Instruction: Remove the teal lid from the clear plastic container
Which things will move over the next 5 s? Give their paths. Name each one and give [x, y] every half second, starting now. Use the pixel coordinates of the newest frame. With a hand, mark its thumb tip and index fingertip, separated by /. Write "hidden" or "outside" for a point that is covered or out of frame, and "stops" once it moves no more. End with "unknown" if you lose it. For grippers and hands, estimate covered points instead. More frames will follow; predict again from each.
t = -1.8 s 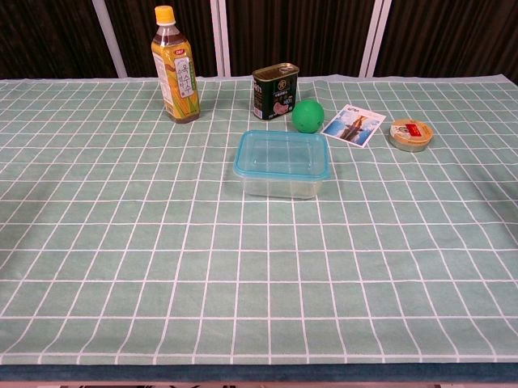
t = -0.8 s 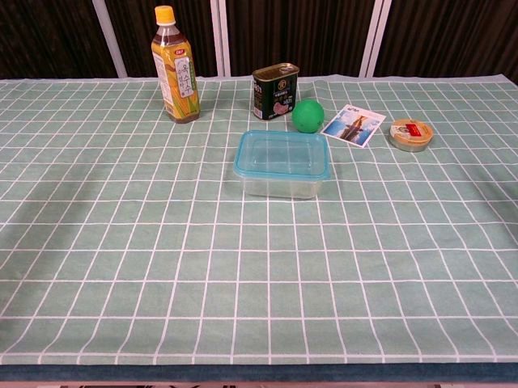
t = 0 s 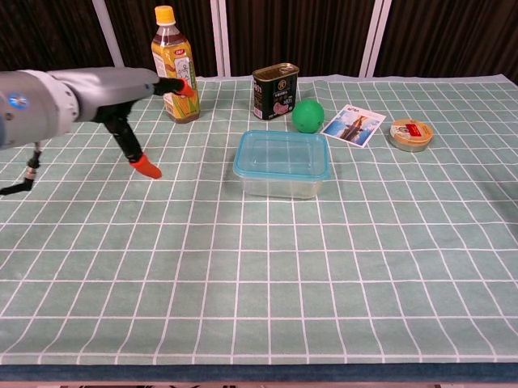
teal plastic lid: [282, 154] [282, 154] [282, 154] [283, 156] [263, 153] [254, 168] [284, 187] [311, 194] [327, 196] [333, 200] [336, 199]
clear plastic container: [282, 167] [282, 167] [282, 167] [283, 169] [263, 167] [254, 181] [284, 200] [310, 208] [325, 210] [331, 214] [335, 213]
left robot hand: [159, 175]/[193, 95] [242, 186]/[262, 113] [268, 191]/[284, 123] [279, 195]/[292, 128] [256, 194]/[278, 122] [241, 209]/[279, 135] [265, 228]/[313, 154] [292, 235]/[338, 161] [308, 238]/[352, 164] [314, 241]/[358, 168] [319, 240]/[361, 167]
right robot hand: outside outside outside outside outside outside [466, 183]/[458, 82] [438, 187]/[437, 90] [400, 192]/[411, 99] [390, 212]/[402, 118] [385, 226]/[396, 132]

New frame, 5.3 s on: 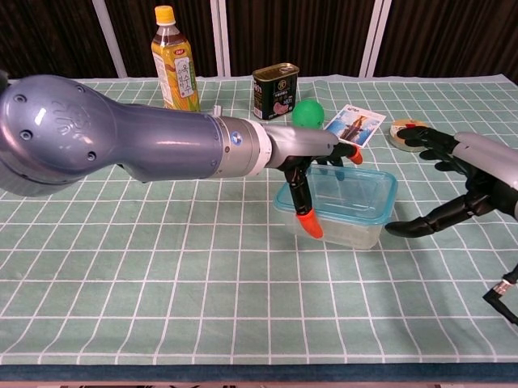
teal plastic lid: [336, 194] [337, 196] [335, 199] [338, 197] [338, 198] [346, 199] [349, 197] [343, 191] [348, 183] [357, 172] [361, 167]
clear plastic container: [334, 209] [335, 210] [334, 213] [338, 213] [339, 216] [350, 217] [353, 219] [347, 215] [347, 216] stops
left robot hand: [320, 236]/[359, 162] [321, 238]/[360, 164] [318, 242]/[359, 169] [318, 243]/[361, 171] [316, 247]/[363, 175] [330, 251]/[370, 175] [332, 251]/[371, 173] [322, 244]/[366, 167] [319, 242]/[364, 164] [317, 239]/[361, 160] [317, 222]/[361, 146]
right robot hand: [386, 228]/[397, 134] [384, 230]/[397, 137] [382, 229]/[397, 135] [377, 222]/[398, 134] [371, 215]/[396, 134] [378, 209]/[405, 124] [385, 209]/[411, 120] [381, 207]/[391, 147] [384, 196]/[387, 156] [395, 179]/[392, 159] [400, 173]/[393, 168]

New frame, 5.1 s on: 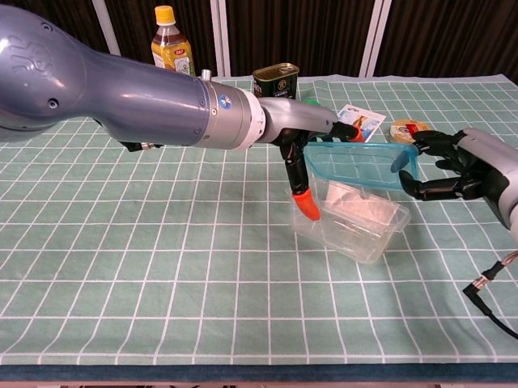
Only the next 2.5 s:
teal plastic lid: [361, 166] [367, 160] [375, 160] [406, 156] [404, 178] [402, 183]
clear plastic container: [349, 219] [334, 239] [304, 264] [298, 270] stops
left robot hand: [317, 218]/[361, 142] [312, 185]/[355, 108] [279, 155]/[325, 75] [228, 124]/[277, 39] [125, 113]/[175, 16] outside
right robot hand: [401, 173]/[393, 170] [409, 150]/[400, 151] [410, 140]/[401, 141] [435, 135]/[428, 136] [457, 145]/[468, 98] outside

